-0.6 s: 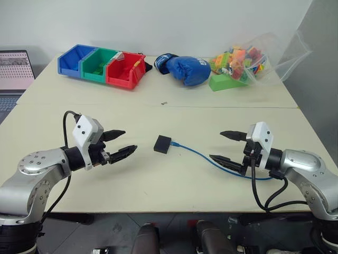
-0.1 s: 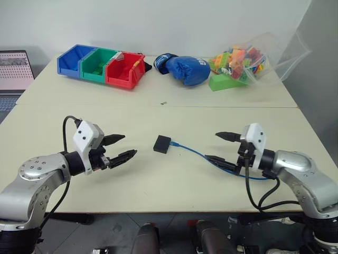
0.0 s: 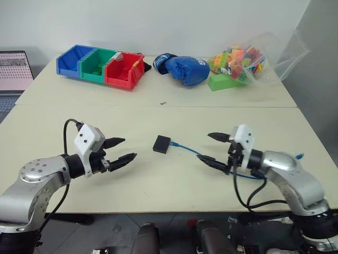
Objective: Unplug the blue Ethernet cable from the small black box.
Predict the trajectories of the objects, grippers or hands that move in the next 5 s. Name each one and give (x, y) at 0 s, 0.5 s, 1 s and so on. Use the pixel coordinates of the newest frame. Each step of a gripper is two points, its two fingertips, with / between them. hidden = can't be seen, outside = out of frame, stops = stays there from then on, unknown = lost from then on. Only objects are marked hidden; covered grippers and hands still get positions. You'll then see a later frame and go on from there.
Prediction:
small black box: (162, 144) (162, 145) (162, 145) (161, 141) (151, 140) (152, 143) (156, 148) (161, 153) (162, 155) (163, 157) (162, 158)
blue Ethernet cable: (238, 173) (238, 173) (239, 173) (237, 168) (231, 161) (232, 162) (234, 166) (238, 170) (240, 172) stops
left gripper: (125, 139)/(137, 154) (127, 142)/(137, 157) (129, 144)/(137, 161) (139, 137)/(147, 150) (149, 136)/(155, 144) (151, 140)/(155, 144) (155, 145)/(158, 150) (160, 148)/(162, 155) (162, 150)/(162, 157) (163, 151)/(163, 159) (162, 153)/(162, 160)
right gripper: (208, 134)/(196, 155) (191, 139)/(185, 151) (175, 143)/(173, 147) (172, 135)/(171, 139) (162, 131)/(163, 137) (164, 134)/(165, 143) (169, 140)/(172, 157) (175, 144)/(174, 160) (175, 148)/(171, 160) (175, 149)/(172, 158) (175, 151)/(173, 160)

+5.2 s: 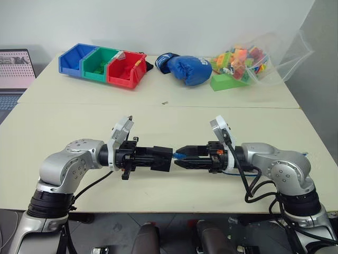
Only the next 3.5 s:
small black box: (162, 159) (162, 158) (163, 159) (160, 158) (146, 136) (133, 113) (127, 110) (127, 115)
blue Ethernet cable: (241, 173) (240, 174) (240, 175) (243, 181) (251, 175) (258, 169) (261, 169) (261, 170)
left gripper: (161, 153)/(161, 161) (162, 152)/(162, 160) (162, 153)/(162, 160) (160, 153)/(160, 159) (146, 131)/(149, 136) (133, 108)/(137, 113) (124, 105)/(134, 110) (119, 111)/(138, 117)
right gripper: (175, 151)/(174, 161) (176, 151)/(173, 160) (177, 153)/(175, 158) (189, 152)/(186, 156) (196, 133)/(189, 143) (204, 114)/(192, 130) (194, 112)/(181, 130) (190, 115)/(177, 132)

